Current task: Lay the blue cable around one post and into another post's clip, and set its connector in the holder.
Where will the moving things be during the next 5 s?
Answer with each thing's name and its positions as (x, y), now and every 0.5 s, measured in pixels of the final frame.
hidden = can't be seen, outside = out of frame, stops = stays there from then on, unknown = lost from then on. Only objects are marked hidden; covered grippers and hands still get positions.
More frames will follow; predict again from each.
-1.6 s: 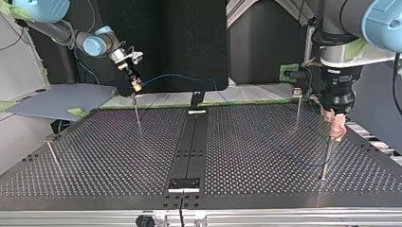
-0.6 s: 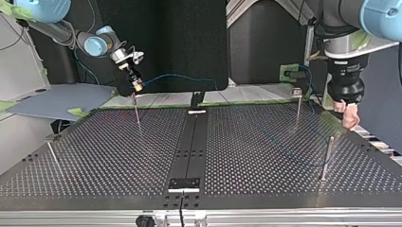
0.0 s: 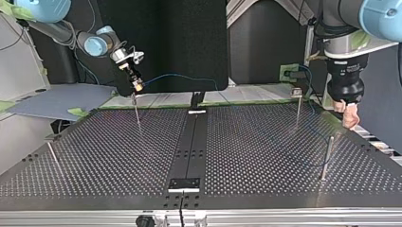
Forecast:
robot's left gripper: (344, 107) (344, 107) (344, 107) (344, 107) (344, 107) (342, 106) (302, 98) (276, 87) (260, 87) (236, 82) (213, 73)

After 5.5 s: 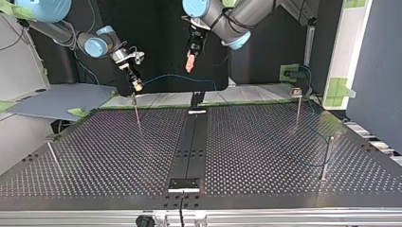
robot's left gripper: (191, 59) (172, 48) (178, 65) (179, 66) (170, 62) (166, 65) (167, 70) (169, 75) (171, 77) (173, 77) (168, 86)

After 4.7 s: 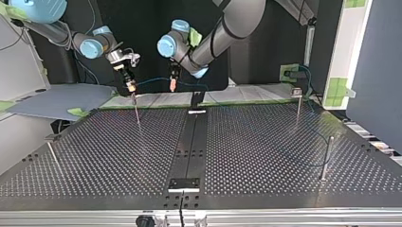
blue cable: (250, 125) (248, 124) (246, 123) (245, 121) (243, 120) (242, 119) (241, 120) (241, 122) (240, 124) stops
robot's left gripper: (173, 81) (165, 86) (161, 86) (160, 85) (161, 86) (159, 91) (156, 94) (160, 99) (159, 104) (161, 109) (161, 109)
robot's right gripper: (133, 87) (128, 88) (117, 91) (110, 96) (104, 99) (101, 99) (99, 99) (99, 100) (96, 103) stops

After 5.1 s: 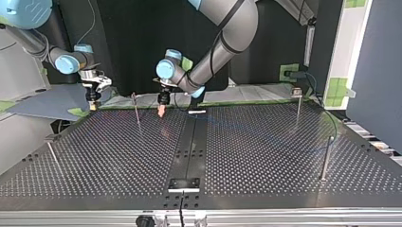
robot's left gripper: (161, 109) (160, 104) (154, 98) (158, 82) (149, 77) (146, 80) stops

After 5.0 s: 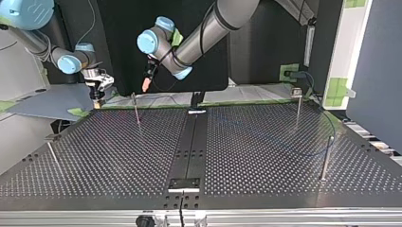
robot's left gripper: (148, 81) (149, 81) (142, 71) (165, 80) (185, 85) (216, 90) (225, 86) (234, 82) (251, 76) (263, 93) (299, 97)

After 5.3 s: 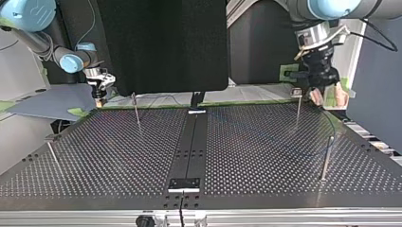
robot's left gripper: (327, 95) (344, 89) (330, 94) (316, 109) (317, 110) (325, 108) (319, 120) (329, 134) (342, 151) (343, 154) (341, 152)

